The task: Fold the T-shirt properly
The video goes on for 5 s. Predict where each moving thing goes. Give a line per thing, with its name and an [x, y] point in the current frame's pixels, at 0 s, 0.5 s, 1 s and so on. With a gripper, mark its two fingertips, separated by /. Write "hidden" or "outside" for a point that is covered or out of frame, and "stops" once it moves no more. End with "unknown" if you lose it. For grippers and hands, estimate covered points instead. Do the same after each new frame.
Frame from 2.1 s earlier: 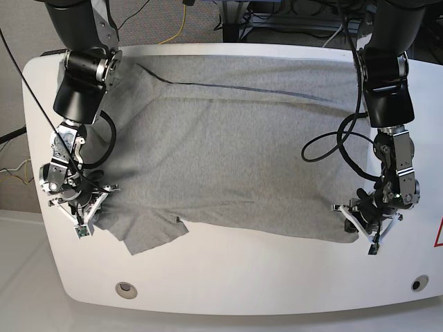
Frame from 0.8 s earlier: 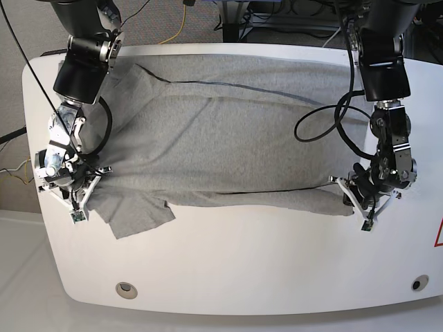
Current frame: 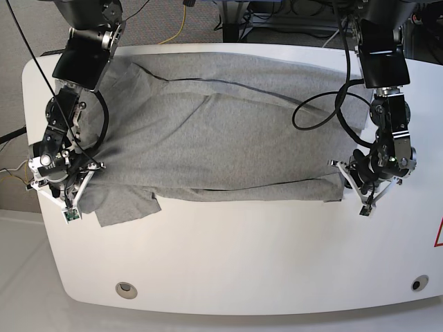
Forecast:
robot's left gripper: [350, 190]/[348, 189] [350, 178]/[348, 178] [355, 174]/[353, 174] [354, 169]/[353, 168] [354, 169]/[352, 168] [353, 169]/[351, 168] [358, 184]/[345, 180] [365, 200]/[335, 192] [351, 188]/[323, 182] [348, 193]/[320, 187] [351, 210]/[322, 204]
robot's right gripper: [74, 192]/[72, 192] [75, 178]/[74, 178] [72, 168]/[70, 168] [71, 154]/[70, 155] [82, 134]/[80, 135] [90, 118]/[89, 118] [93, 117]/[92, 118] [93, 120]/[92, 120] [93, 121]/[92, 121] [93, 121]/[91, 121] [92, 126]/[91, 126]

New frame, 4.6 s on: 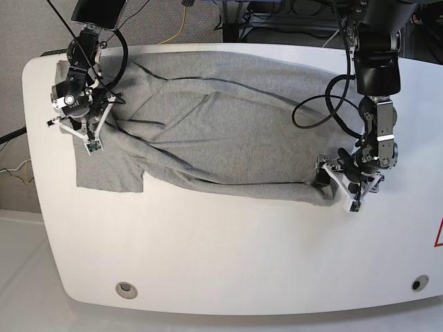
robot's left gripper: [348, 193]/[320, 188] [351, 212]/[321, 206] [337, 212]/[308, 203] [335, 210]/[305, 203] [335, 209]/[305, 203] [333, 201]/[305, 195] [316, 199]/[314, 199] [315, 199]/[313, 199] [321, 205]/[319, 205] [322, 213]/[320, 213] [324, 207]/[321, 206]
robot's right gripper: [93, 121]/[91, 121] [92, 126]/[91, 127] [93, 125]/[92, 126] [93, 125]/[92, 126] [93, 125]/[92, 126] [93, 125]/[92, 126] [93, 125]/[92, 126] [93, 125]/[91, 126] [93, 125]/[91, 126] [93, 126]/[91, 127] [86, 140]/[85, 141]

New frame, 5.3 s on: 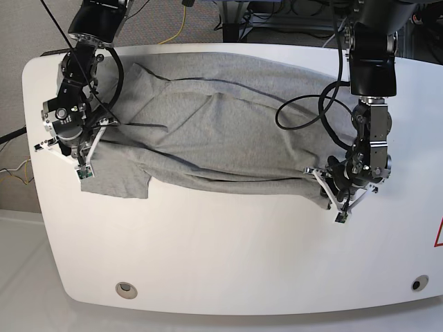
grey T-shirt: [209, 126] [210, 124] [212, 120] [214, 115] [214, 110] [214, 104] [214, 102] [212, 106] stops
robot's left gripper: [327, 198]/[325, 197] [328, 196]/[326, 195] [340, 199]/[338, 199] [342, 193]/[340, 192] [342, 183]/[340, 182] [345, 173]/[343, 172] [340, 162]/[337, 161] [336, 160]/[333, 159] [336, 161]/[334, 160] [349, 176]/[329, 168] [353, 187]/[328, 177]
robot's right gripper: [82, 148]/[80, 149] [82, 141]/[80, 142] [80, 133]/[78, 133] [81, 123]/[80, 123] [82, 110]/[81, 110] [84, 99]/[83, 99] [93, 90]/[92, 91] [91, 96]/[90, 96] [91, 98]/[90, 98] [94, 98]/[76, 104] [98, 98]/[80, 104]

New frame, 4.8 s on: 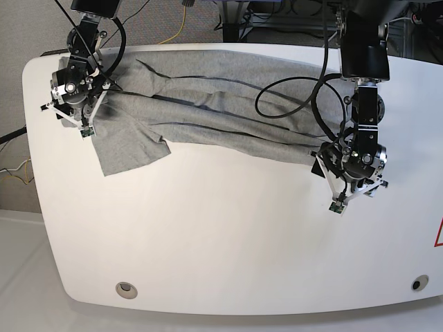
robot's left gripper: [352, 187]/[327, 177] [354, 190]/[328, 180] [354, 182]/[329, 171] [355, 184]/[330, 173] [355, 183]/[330, 173] [362, 174]/[337, 166] [359, 176]/[334, 168] [359, 183]/[334, 175] [340, 180]/[330, 176] [341, 179]/[329, 175] [345, 170]/[334, 166]

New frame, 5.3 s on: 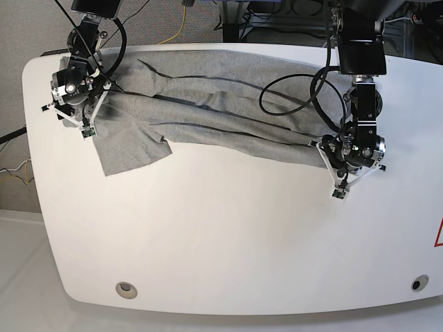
robot's left gripper: [339, 168]/[338, 167] [340, 169]/[338, 168] [344, 176]/[342, 175] [344, 168]/[342, 167] [348, 159]/[346, 158] [347, 156]/[345, 156] [345, 149]/[344, 148] [336, 135]/[335, 134] [334, 133]/[333, 133] [342, 156]/[340, 155] [342, 155]/[340, 154]

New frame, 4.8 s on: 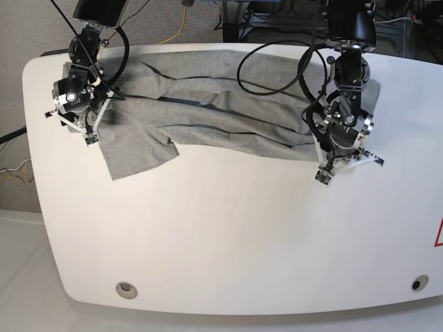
robot's left gripper: [338, 157]/[336, 156] [342, 150]/[340, 149] [356, 164]/[355, 163] [370, 187]/[349, 172] [350, 174]/[330, 159] [349, 172]/[329, 157] [354, 169]/[334, 154] [349, 168]/[329, 154] [344, 167]/[332, 158] [344, 155]/[341, 153] [348, 152]/[346, 151]

